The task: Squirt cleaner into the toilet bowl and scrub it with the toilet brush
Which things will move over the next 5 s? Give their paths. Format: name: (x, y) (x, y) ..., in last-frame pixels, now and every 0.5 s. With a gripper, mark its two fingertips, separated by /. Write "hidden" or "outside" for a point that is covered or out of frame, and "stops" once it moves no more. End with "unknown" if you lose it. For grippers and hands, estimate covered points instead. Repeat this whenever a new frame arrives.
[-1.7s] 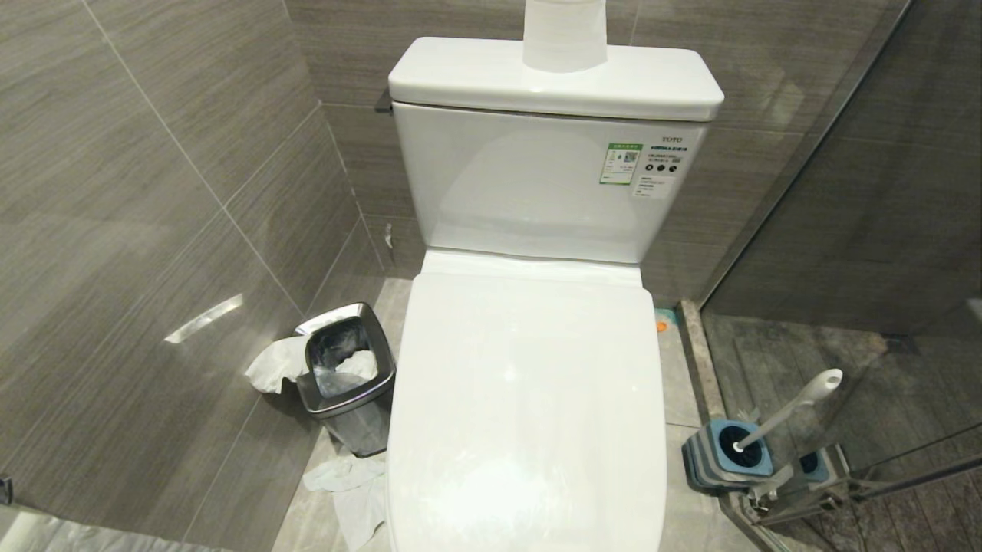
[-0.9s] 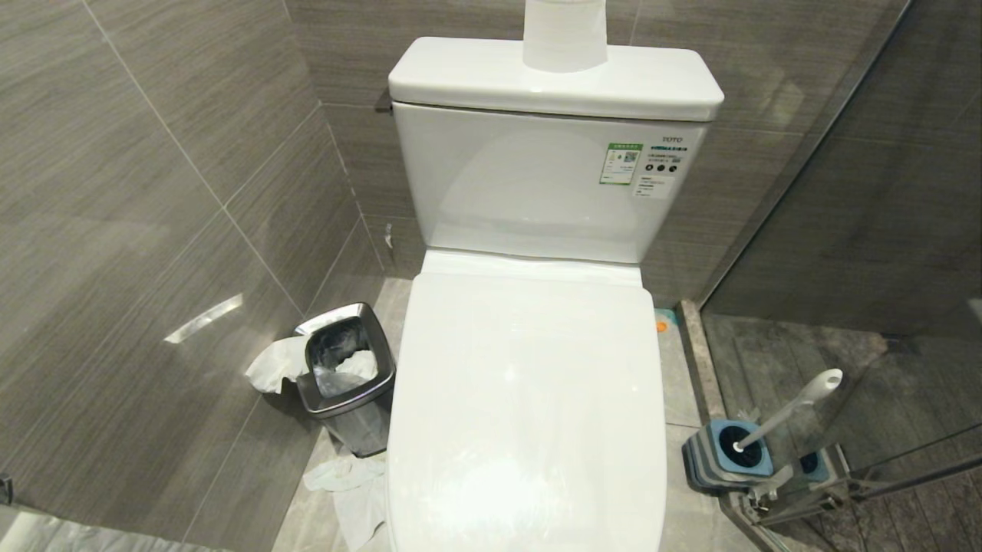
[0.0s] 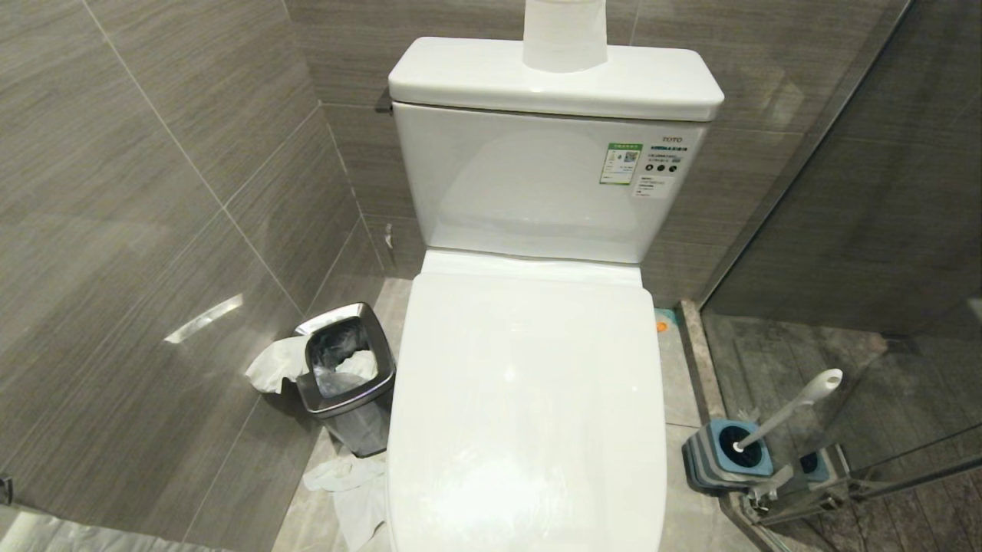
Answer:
robot's left gripper: outside outside outside outside outside outside (55, 337)/(58, 338) (173, 307)/(175, 308) (244, 318)/(246, 319) (302, 353)/(303, 353) (331, 344)/(333, 344)

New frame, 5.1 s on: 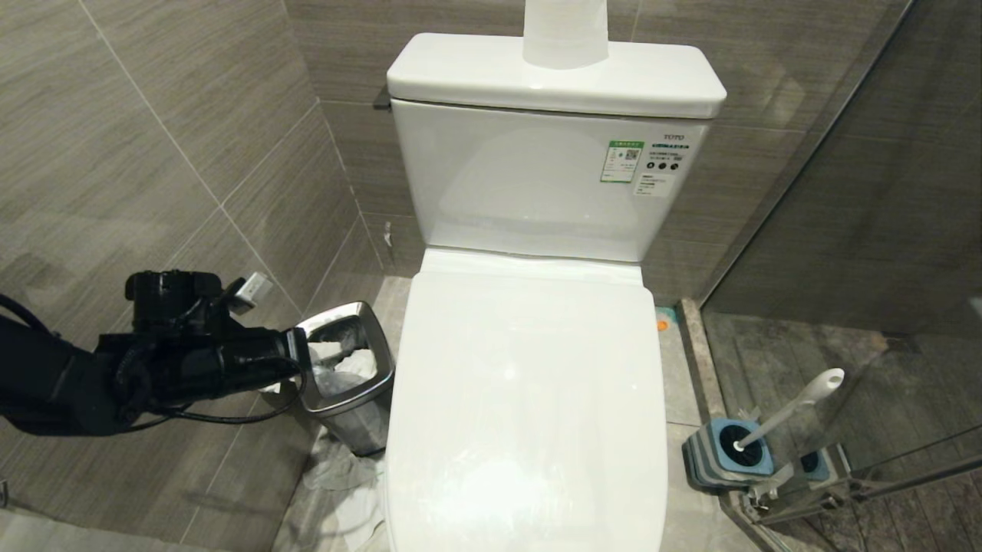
robot's left gripper: (334, 350)/(335, 349) (350, 368)/(351, 367) (337, 383)/(337, 382) (333, 432)/(333, 432) (339, 445)/(339, 445) (337, 456)/(337, 452) (339, 481)/(332, 475) (349, 502)/(341, 503) (361, 500)/(365, 506) (370, 500)/(378, 510) (373, 499)/(387, 512)

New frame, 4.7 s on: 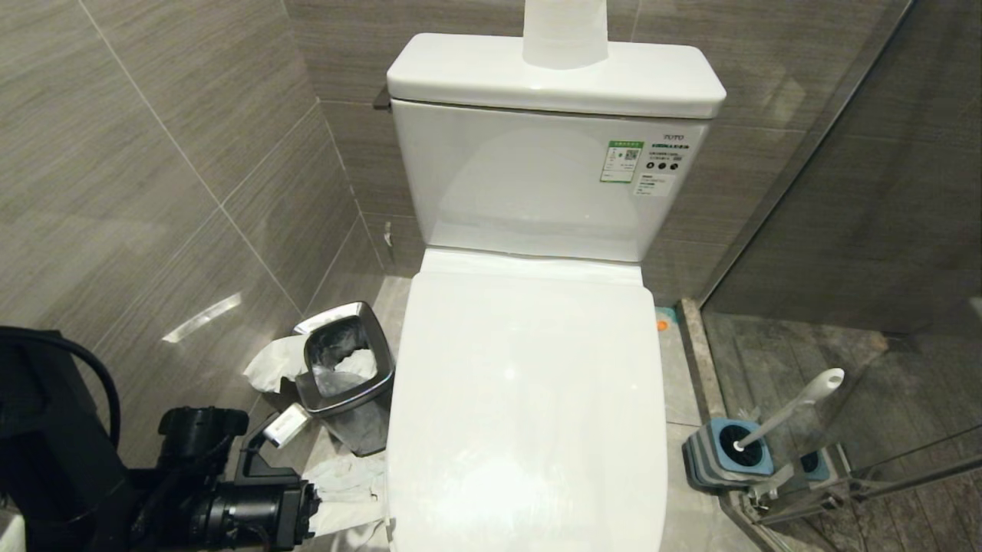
robot's left gripper: (374, 500)/(385, 513) (375, 499)/(389, 512) (384, 507)/(398, 523) (388, 512)/(405, 533) (386, 510)/(408, 534) (383, 510)/(410, 539) (386, 520)/outside (388, 521)/outside (397, 539)/outside (404, 550)/outside outside

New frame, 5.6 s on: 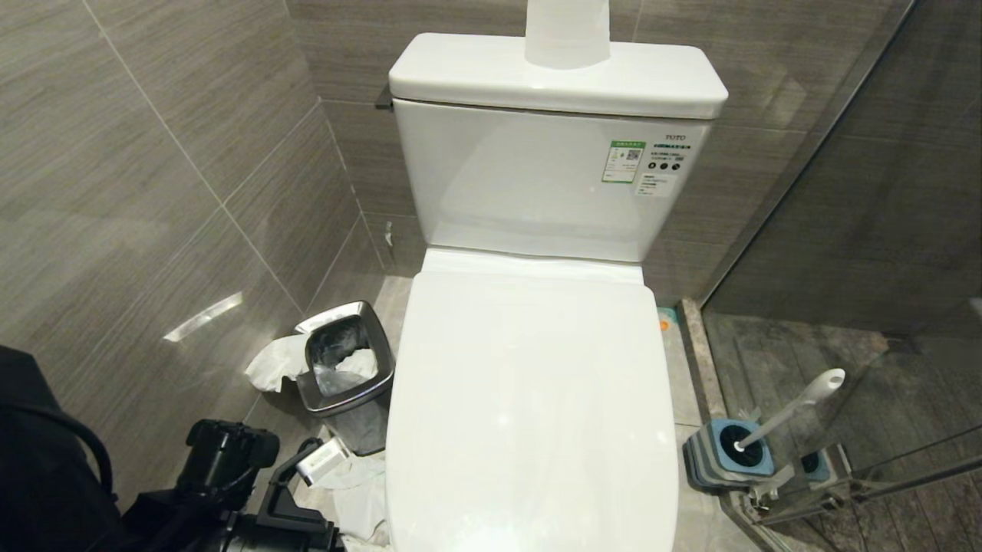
white toilet lid: (531, 422) (533, 422) (534, 422) (537, 421) (540, 420) (546, 404) (549, 373) (552, 333) (555, 294) (558, 242) (561, 190)
white toilet seat: hidden hidden hidden hidden (540, 439) (546, 426) (549, 396) (552, 357) (555, 317) (557, 264) (559, 211)
robot's left gripper: outside (417, 516)/(429, 542) (411, 496)/(421, 522) (404, 476)/(411, 478) (408, 444)/(408, 430) (411, 408)/(396, 369) (418, 388)/(373, 335) (429, 354)/(362, 282) (437, 308)/(382, 242) (441, 248)/(368, 142) (447, 213)/(393, 133)

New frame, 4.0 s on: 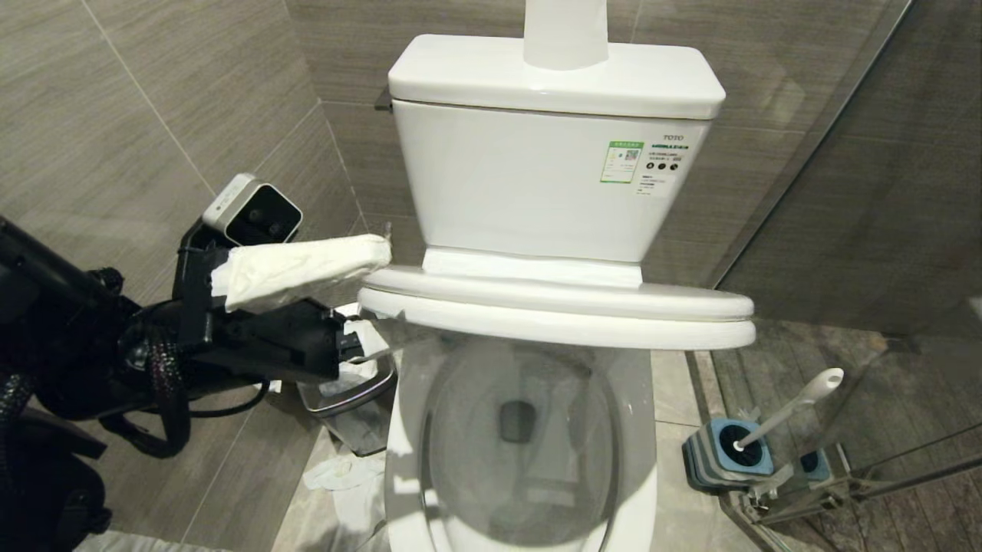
white toilet lid: (555, 294) (558, 242) (561, 190) (563, 149) (562, 133) (562, 126) stops
white toilet seat: (555, 317) (557, 264) (559, 211) (560, 168) (558, 148) (558, 139) (557, 131) stops
robot's left gripper: (437, 308)/(382, 242) (441, 248)/(368, 142) (447, 213)/(393, 133) (443, 144)/(401, 43) (440, 135)/(419, 47) (442, 133)/(435, 57) (444, 147)/(449, 84) (447, 140)/(463, 84) (445, 142)/(473, 90) stops

